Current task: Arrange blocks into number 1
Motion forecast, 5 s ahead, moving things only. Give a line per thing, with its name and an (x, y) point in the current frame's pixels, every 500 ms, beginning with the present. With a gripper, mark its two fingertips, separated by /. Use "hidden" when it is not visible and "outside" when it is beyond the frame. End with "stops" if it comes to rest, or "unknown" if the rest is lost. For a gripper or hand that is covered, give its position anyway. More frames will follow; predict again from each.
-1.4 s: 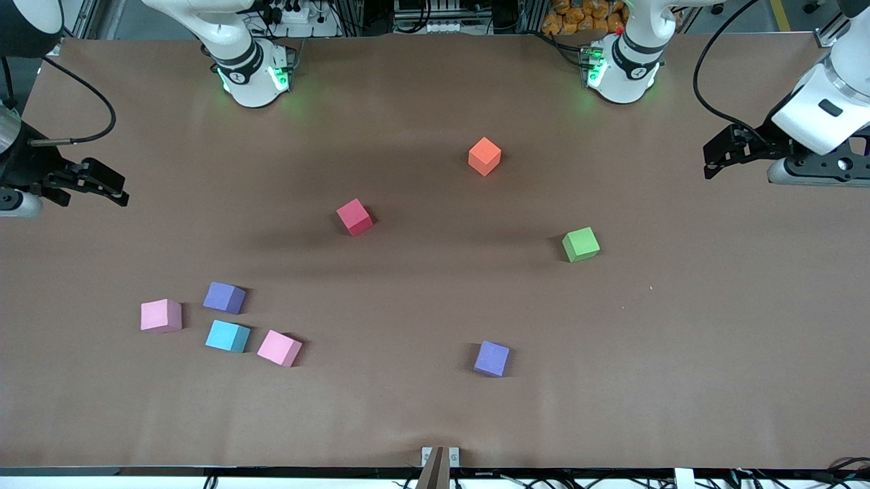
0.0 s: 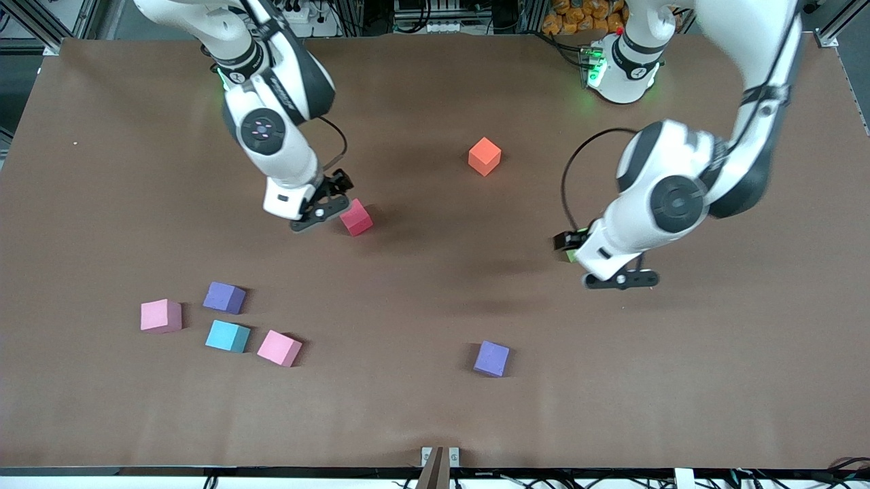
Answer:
red block: (355, 217) (355, 217) (355, 217) (355, 217) hidden (409, 161) (419, 155) (426, 150) (426, 148) (426, 147) hidden
green block: (580, 244) (580, 244) (580, 244) (580, 244) (580, 244) (579, 246) (573, 250) (550, 245) (506, 224) (470, 206) (442, 205)
robot's left gripper: (566, 247)/(608, 245) (559, 263)/(597, 255) (557, 259)/(593, 247) (566, 244)/(599, 231) (562, 247)/(594, 234) (563, 248)/(594, 237) (573, 253)/(594, 245) (536, 247)/(558, 243) (494, 224)/(516, 222) (458, 203)/(480, 203) (430, 203)/(451, 202)
robot's right gripper: (306, 213)/(341, 196) (336, 217)/(368, 201) (339, 221)/(370, 204) (346, 222)/(366, 211) (375, 182)/(396, 179) (401, 156)/(421, 154) (413, 149)/(433, 149) (413, 147)/(438, 146) (372, 157)/(409, 154) (256, 226)/(297, 216) (176, 280)/(216, 275)

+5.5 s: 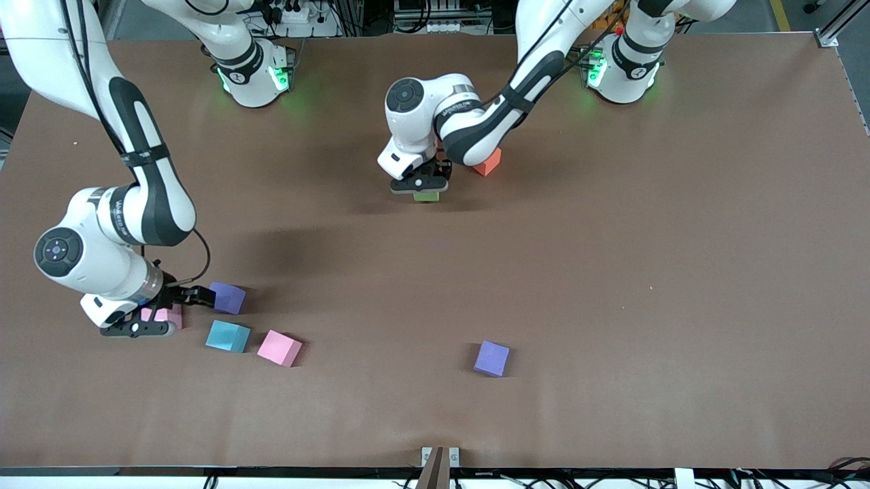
green block: (427, 187) (430, 181) (430, 177) (428, 175) (427, 173) (426, 171) (424, 170) (424, 169) (424, 168) (424, 168) hidden
purple block: (224, 297) (224, 297) (224, 297) (224, 297) (225, 299) (227, 299) (219, 289) (238, 279) (322, 252) (397, 223) (414, 207)
robot's left gripper: (415, 186)/(436, 184) (417, 180)/(437, 179) (418, 175)/(438, 174) (418, 174)/(438, 173) (415, 172)/(435, 171) (414, 170)/(434, 169) (406, 167)/(438, 167) (435, 228)/(471, 222) (486, 282)/(521, 269) (496, 316)/(532, 304) (490, 291)/(524, 275)
robot's right gripper: (172, 305)/(210, 304) (176, 307)/(213, 311) (182, 301)/(216, 308) (194, 295)/(226, 304) (207, 294)/(236, 301) (215, 296)/(233, 299) (203, 287)/(223, 289) (221, 277)/(241, 278) (310, 249)/(332, 250) (387, 216)/(407, 216) (404, 201)/(424, 200)

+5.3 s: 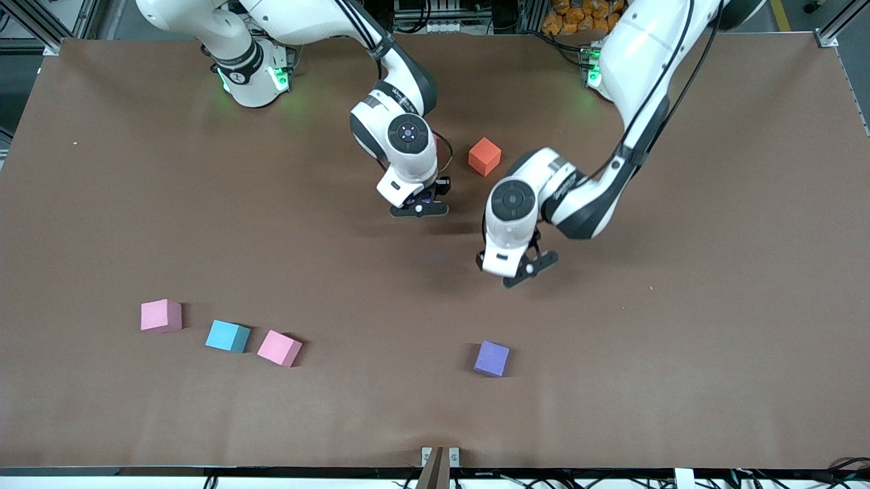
orange block: (484, 156) (484, 156) (484, 156) (484, 156) (484, 156) (484, 156) (484, 157) (485, 160) (484, 168) (475, 194) (458, 220)
robot's left gripper: (491, 267)/(522, 249) (505, 233)/(529, 206) (502, 184)/(519, 156) (485, 173)/(502, 146) (475, 159)/(494, 134) (473, 160)/(491, 135) (471, 158)/(490, 134) (472, 157)/(486, 140) (469, 163)/(484, 148) (462, 185)/(481, 176) (442, 214)/(463, 208)
robot's right gripper: (412, 197)/(431, 196) (413, 194)/(432, 193) (416, 187)/(435, 186) (415, 186)/(437, 185) (402, 191)/(437, 191) (340, 225)/(379, 225) (262, 270)/(300, 279) (245, 304)/(279, 317) (240, 329)/(275, 341) (244, 341)/(279, 353) (255, 345)/(289, 356)

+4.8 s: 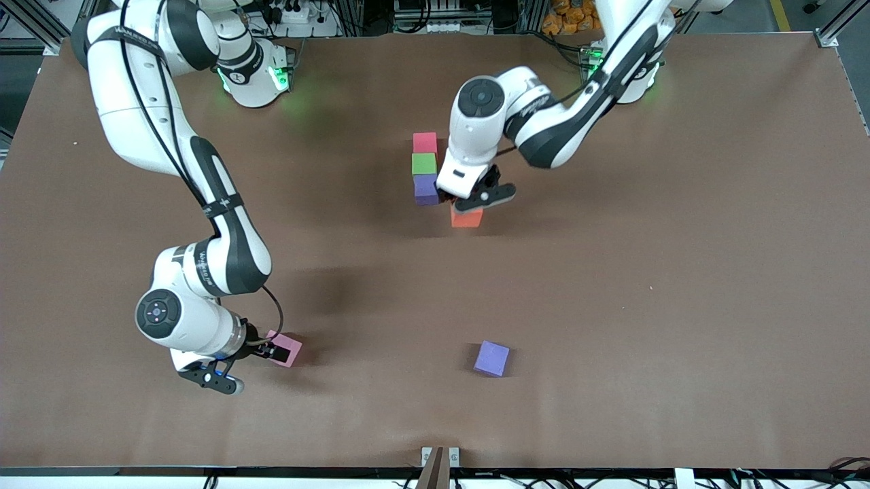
orange block: (466, 212) (447, 232) (447, 232) (452, 236) (457, 239) (447, 234) (438, 228) (432, 221) (427, 214) stops
pink block: (280, 349) (279, 349) (267, 345) (260, 340) (259, 334) (256, 329) (253, 324) stops
robot's left gripper: (452, 204)/(472, 197) (434, 225)/(454, 219) (434, 228)/(454, 221) (432, 225)/(450, 214) (448, 243)/(458, 225) (444, 243)/(456, 227) (423, 221)/(442, 212) (416, 208)/(435, 202) (413, 204)/(432, 198) (412, 199)/(431, 194) (406, 199)/(439, 189)
robot's right gripper: (250, 344)/(283, 356) (263, 345)/(294, 355) (250, 351)/(275, 354) (247, 341)/(272, 343) (243, 336)/(268, 339) (238, 330)/(264, 332) (237, 325)/(263, 327) stops

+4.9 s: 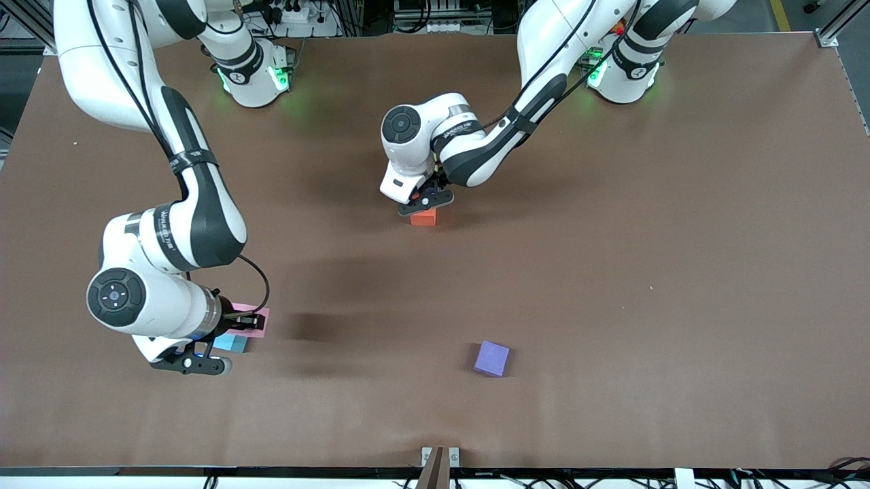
pink block: (249, 321) (253, 320) (305, 304) (370, 276) (414, 248) (423, 238) (423, 237) stops
robot's left gripper: (406, 199)/(438, 189) (409, 200)/(442, 189) (459, 242)/(496, 227) (573, 285)/(615, 270) (656, 271)/(704, 255) (713, 216)/(767, 207) (729, 199)/(787, 195) (703, 180)/(763, 181) (700, 183)/(758, 184) (689, 181)/(747, 183) (690, 180)/(748, 182)
robot's right gripper: (231, 322)/(257, 324) (234, 321)/(260, 324) (284, 306)/(310, 310) (364, 273)/(388, 277) (401, 243)/(424, 245) (413, 234)/(435, 235) (411, 234)/(433, 235) (411, 235)/(433, 235) (410, 232)/(432, 233) (404, 230)/(435, 231) (358, 232)/(398, 235)

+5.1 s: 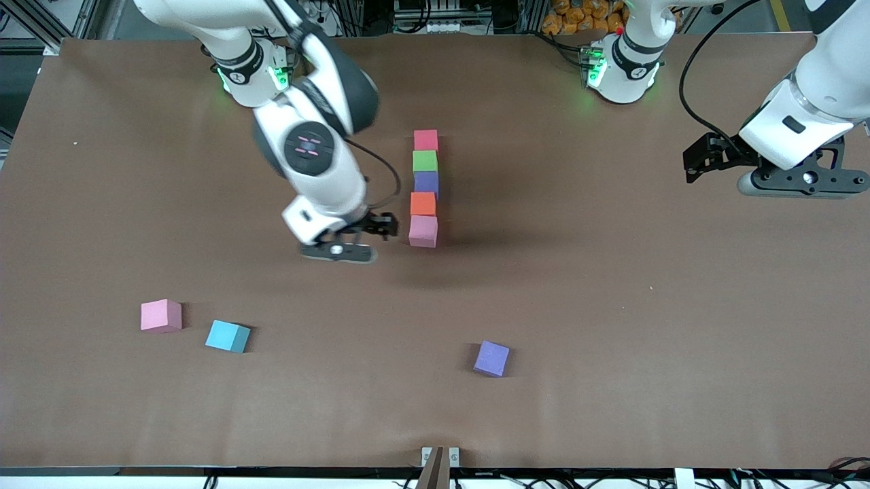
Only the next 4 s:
robot's right gripper: (344, 232)/(386, 236) (256, 214)/(303, 225) (112, 206)/(166, 215) (22, 184)/(80, 189) outside/(54, 178) outside/(55, 170) (12, 160)/(70, 164) (10, 160)/(67, 164) (20, 165)/(76, 168)

